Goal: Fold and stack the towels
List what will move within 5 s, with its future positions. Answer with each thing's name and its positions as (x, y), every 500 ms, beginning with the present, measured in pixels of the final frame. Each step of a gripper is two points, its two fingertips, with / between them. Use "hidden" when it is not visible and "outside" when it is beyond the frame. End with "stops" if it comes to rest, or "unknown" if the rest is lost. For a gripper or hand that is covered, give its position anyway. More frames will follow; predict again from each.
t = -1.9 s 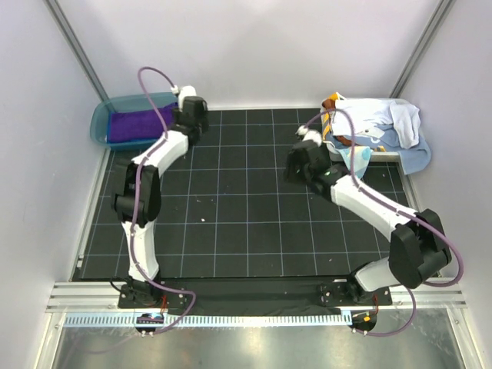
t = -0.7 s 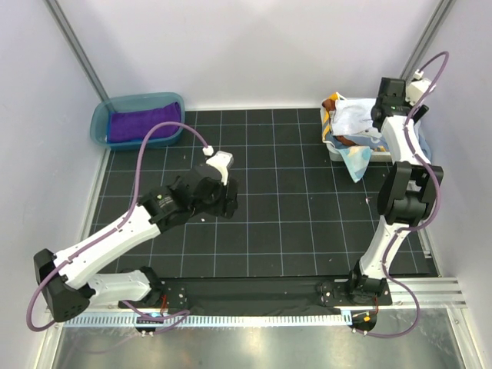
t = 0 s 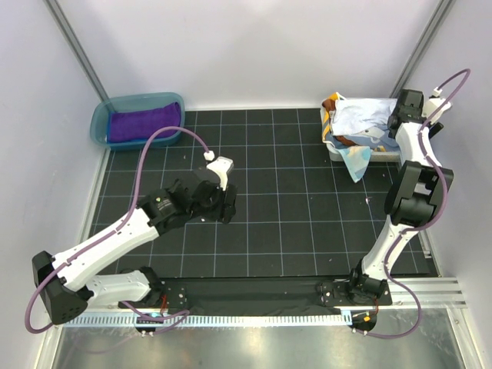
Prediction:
white towel: (377, 119) (377, 119) (376, 119) (374, 117) (351, 107) (320, 105) (284, 140) (257, 197) (252, 210) stops
robot's left gripper: (219, 205)/(234, 211) (219, 207)/(234, 213) (221, 208)/(235, 214) (219, 207)/(234, 212) (212, 193)/(226, 196) (200, 186)/(215, 188) (182, 180)/(198, 177) (196, 199)/(212, 195) (222, 183)/(236, 181) (230, 185)/(244, 184) (239, 195)/(240, 195)
robot's right gripper: (408, 133)/(421, 145) (404, 135)/(414, 146) (409, 140)/(412, 144) (412, 124)/(412, 124) (354, 66)/(354, 66) (286, 60)/(287, 60) (235, 157)/(235, 157) (230, 258)/(237, 254) (274, 184)/(289, 185) (270, 182)/(281, 182) (284, 185)/(286, 185)

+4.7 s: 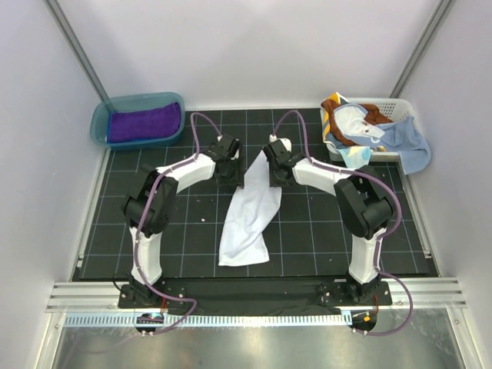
white towel: (252, 210) (250, 214) (248, 218) (248, 219) (248, 219) (248, 218) (248, 217) (248, 215) (248, 212) (252, 202) (257, 190)
robot's left gripper: (232, 188)/(243, 188) (237, 201)/(237, 201) (214, 218)/(214, 218) (211, 187)/(224, 183) (214, 175)/(227, 173) (215, 169)/(226, 168) (216, 164)/(219, 164) (217, 162)/(217, 162) (218, 159)/(218, 159) (217, 150)/(217, 150) (217, 147)/(217, 147)
robot's right gripper: (275, 184)/(279, 184) (287, 184)/(289, 185) (279, 186)/(282, 186) (277, 169)/(287, 171) (274, 169)/(284, 171) (273, 162)/(279, 163) (274, 161)/(275, 161) (274, 159)/(275, 160) (276, 151)/(277, 151) (280, 146)/(282, 146) (297, 126)/(298, 126)

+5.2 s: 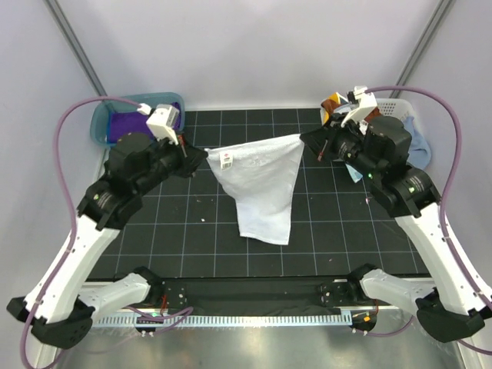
white towel: (260, 184) (258, 187) (258, 185) (253, 187) (248, 187) (247, 174) (251, 154) (244, 169) (246, 180) (250, 180) (253, 177)
robot's left gripper: (206, 152)/(206, 152) (201, 160)/(201, 160) (194, 154)/(194, 154) (186, 153)/(186, 153) (197, 138)/(197, 138) (225, 112)/(225, 112) (212, 115)/(212, 115) (195, 130)/(195, 130) (191, 127)/(191, 127) (221, 113)/(221, 113) (225, 121)/(225, 121)
robot's right gripper: (303, 135)/(304, 135) (310, 142)/(311, 142) (311, 135)/(312, 134) (316, 133)/(317, 133) (300, 128)/(301, 128) (284, 112)/(284, 112) (295, 100)/(296, 101) (292, 121)/(293, 120) (295, 119)/(296, 119) (290, 111)/(291, 112) (289, 121)/(290, 122)

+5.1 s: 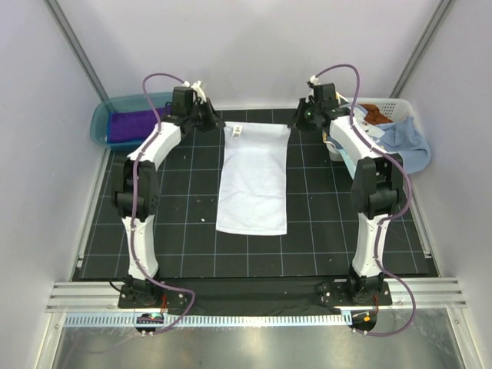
white towel: (253, 179) (252, 191) (252, 197) (252, 199) (252, 200) (252, 201) stops
robot's left gripper: (224, 124)/(224, 124) (219, 149)/(219, 149) (218, 168)/(218, 168) (221, 175)/(221, 175) (217, 191)/(217, 191) (219, 197)/(219, 197) (219, 203)/(219, 203) (216, 199)/(216, 199) (216, 217)/(216, 217) (217, 220)/(218, 220) (211, 214)/(217, 213)
robot's right gripper: (289, 126)/(290, 126) (289, 151)/(289, 151) (287, 168)/(288, 168) (287, 181)/(288, 182) (287, 193)/(288, 193) (287, 200)/(288, 200) (287, 206)/(288, 206) (286, 200)/(287, 200) (287, 217)/(288, 217) (286, 218)/(287, 219) (284, 214)/(291, 215)

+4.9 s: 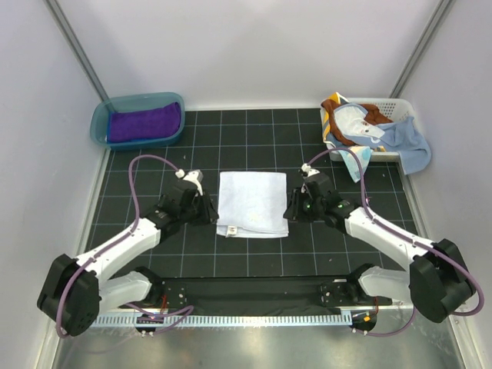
white towel: (252, 204) (252, 204) (251, 203) (249, 202) (248, 201) (248, 201) (248, 201) (248, 200) (248, 200) (250, 195) (252, 182)
robot's left gripper: (212, 216)/(217, 216) (222, 183)/(228, 182) (224, 181)/(229, 180) (219, 179)/(226, 177) (216, 172)/(224, 171) (213, 176)/(222, 175) (213, 172)/(222, 172) (216, 171)/(221, 170) (220, 171)/(220, 171) (224, 165)/(224, 165) (223, 151)/(223, 151)
robot's right gripper: (284, 216)/(290, 216) (283, 185)/(290, 186) (281, 178)/(288, 179) (283, 175)/(292, 177) (284, 173)/(293, 175) (279, 170)/(288, 172) (276, 172)/(285, 173) (275, 172)/(283, 173) (275, 171)/(279, 172) (277, 163)/(278, 164) (283, 154)/(283, 154)

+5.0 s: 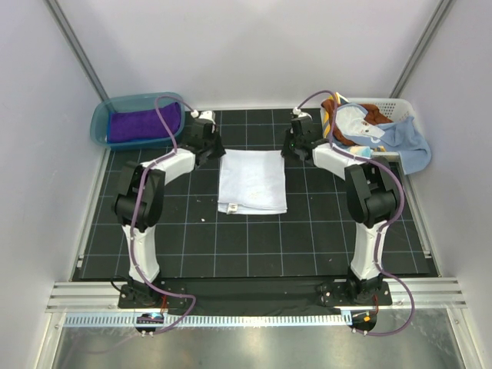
robot's left gripper: (224, 150)/(224, 150) (223, 161)/(223, 161) (224, 157)/(224, 157) (223, 154)/(229, 153) (223, 155)/(228, 154) (223, 155)/(228, 154) (222, 155)/(228, 155) (224, 154)/(229, 154) (228, 154)/(228, 154) (226, 152)/(226, 152) (227, 147)/(227, 147)

